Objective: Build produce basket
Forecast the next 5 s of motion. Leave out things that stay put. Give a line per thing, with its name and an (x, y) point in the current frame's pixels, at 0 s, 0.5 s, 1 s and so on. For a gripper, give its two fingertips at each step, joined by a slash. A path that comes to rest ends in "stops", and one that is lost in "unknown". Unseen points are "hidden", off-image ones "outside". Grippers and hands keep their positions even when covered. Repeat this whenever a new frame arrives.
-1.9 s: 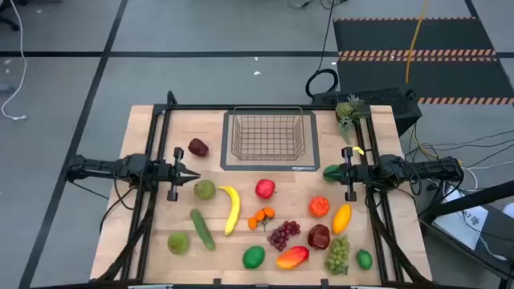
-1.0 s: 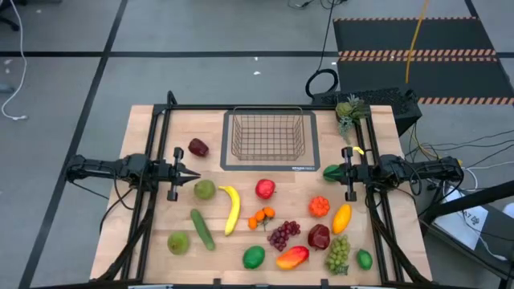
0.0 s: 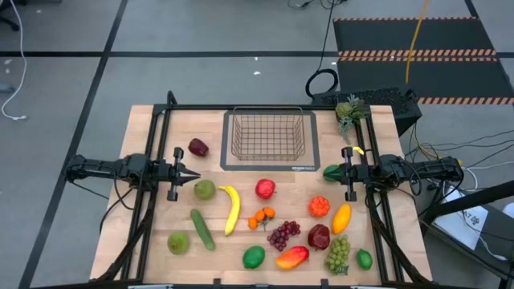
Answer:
robot's left gripper: (201, 177)/(201, 179) (201, 177)/(201, 179) (201, 177)/(201, 179) (201, 177)/(201, 179) (201, 177)/(201, 179) (201, 177)/(201, 179) (201, 177)/(201, 179) (201, 177)/(201, 179) (201, 177)/(201, 179) (200, 170)/(199, 172) (193, 154)/(193, 155)
robot's right gripper: (322, 176)/(322, 176) (322, 176)/(322, 176) (322, 176)/(322, 176) (322, 176)/(322, 176) (323, 176)/(323, 176) (328, 171)/(328, 171) (333, 159)/(333, 159) (318, 146)/(318, 146) (303, 151)/(303, 151) (303, 146)/(303, 146) (305, 142)/(305, 142)

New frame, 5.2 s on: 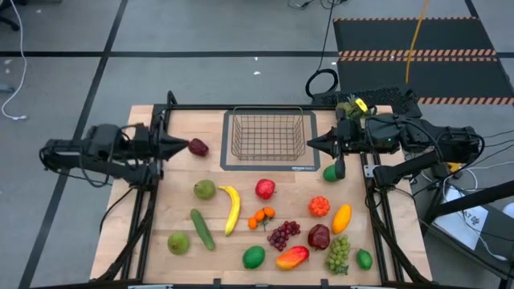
bright red pomegranate: (265, 189) (265, 189) (265, 189) (265, 189) (265, 189) (265, 189) (265, 189) (265, 189) (265, 189) (270, 182) (276, 175)
robot's left gripper: (192, 142)/(192, 144) (215, 131)/(216, 133) (238, 153)/(238, 155) (237, 164)/(237, 166) (237, 163)/(237, 164) (238, 161)/(238, 162) (238, 158)/(238, 160) stops
robot's right gripper: (308, 143)/(308, 143) (319, 146)/(319, 146) (315, 158)/(315, 158) (291, 170)/(292, 168) (280, 187)/(282, 180) (282, 193)/(283, 186) (278, 195)/(279, 188) (274, 194)/(275, 188) (274, 192)/(275, 189) (274, 190)/(274, 190) (280, 186)/(280, 186)

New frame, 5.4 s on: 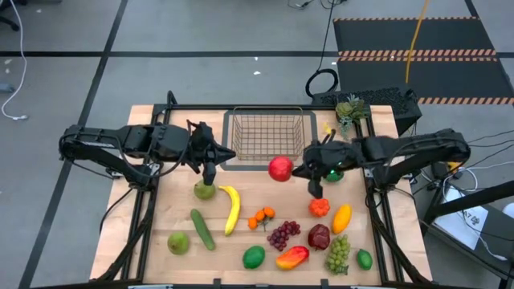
bright red pomegranate: (280, 169) (284, 149) (282, 128) (275, 120) (278, 119) (282, 120) (283, 124) (286, 132) (278, 135) (285, 138) (285, 136)
robot's left gripper: (236, 154)/(236, 155) (235, 154)/(236, 156) (235, 150)/(236, 152) (235, 150)/(236, 152) (235, 147)/(236, 149) (235, 139)/(235, 140) (234, 136)/(235, 137) (234, 136)/(235, 137) (233, 137)/(234, 138) (223, 139)/(224, 140) (209, 148)/(210, 149)
robot's right gripper: (293, 173)/(293, 173) (302, 157)/(302, 157) (295, 134)/(295, 134) (282, 127)/(282, 127) (286, 119)/(286, 119) (290, 124)/(290, 124) (290, 126)/(291, 126) (298, 130)/(299, 129) (296, 127)/(301, 122) (293, 116)/(298, 110) (289, 122)/(294, 117)

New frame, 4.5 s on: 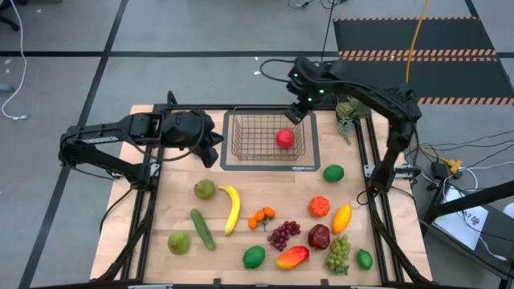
robot's left gripper: (223, 139)/(224, 140) (209, 148)/(210, 149) (191, 152)/(192, 153) (189, 150)/(191, 158) (198, 141)/(197, 157) (204, 133)/(200, 153) (210, 127)/(206, 146) (208, 133)/(202, 151) stops
robot's right gripper: (293, 116)/(298, 110) (289, 122)/(294, 117) (286, 136)/(291, 129) (291, 139)/(295, 131) (300, 128)/(303, 119) (309, 113)/(311, 104) stops

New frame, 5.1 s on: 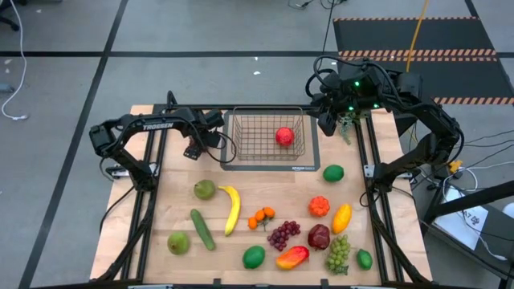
dark red apple: (198, 148) (198, 148) (202, 143) (205, 138) (209, 131) (219, 118) (231, 108) (246, 114) (251, 127) (249, 134) (247, 140)
robot's left gripper: (206, 134)/(198, 151) (204, 137)/(197, 154) (205, 139)/(200, 152) (207, 134)/(203, 147) (213, 125)/(212, 139) (218, 108)/(220, 123) (230, 100)/(236, 114) (246, 108)/(253, 121) (251, 123)/(260, 132) (248, 131)/(257, 140) (247, 130)/(255, 140)
robot's right gripper: (307, 113)/(311, 105) (307, 113)/(311, 105) (307, 113)/(311, 105) (307, 113)/(311, 105) (307, 113)/(311, 105) (307, 113)/(310, 105) (316, 103)/(320, 94) (326, 98)/(331, 88) (329, 98)/(334, 87) (342, 97)/(346, 86) (354, 94)/(359, 83)

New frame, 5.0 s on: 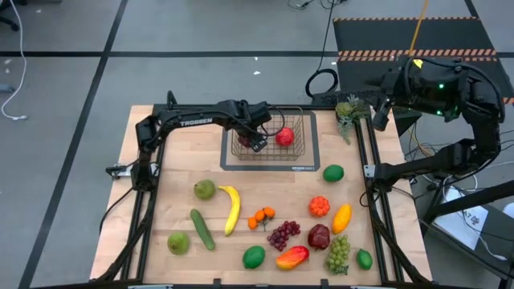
robot's left gripper: (247, 130)/(255, 140) (247, 132)/(255, 143) (241, 132)/(253, 146) (244, 122)/(254, 134) (231, 120)/(238, 129) (212, 144)/(216, 151) (213, 157)/(217, 163) (225, 169)/(230, 174) (246, 193)/(251, 198) stops
robot's right gripper: (354, 94)/(359, 83) (354, 94)/(359, 84) (354, 94)/(359, 84) (349, 102)/(354, 95) (326, 120)/(330, 116) (307, 158)/(311, 151) (322, 201)/(319, 190) (335, 220)/(324, 206) (331, 236)/(316, 218) (333, 239)/(315, 222) (333, 244)/(314, 228)

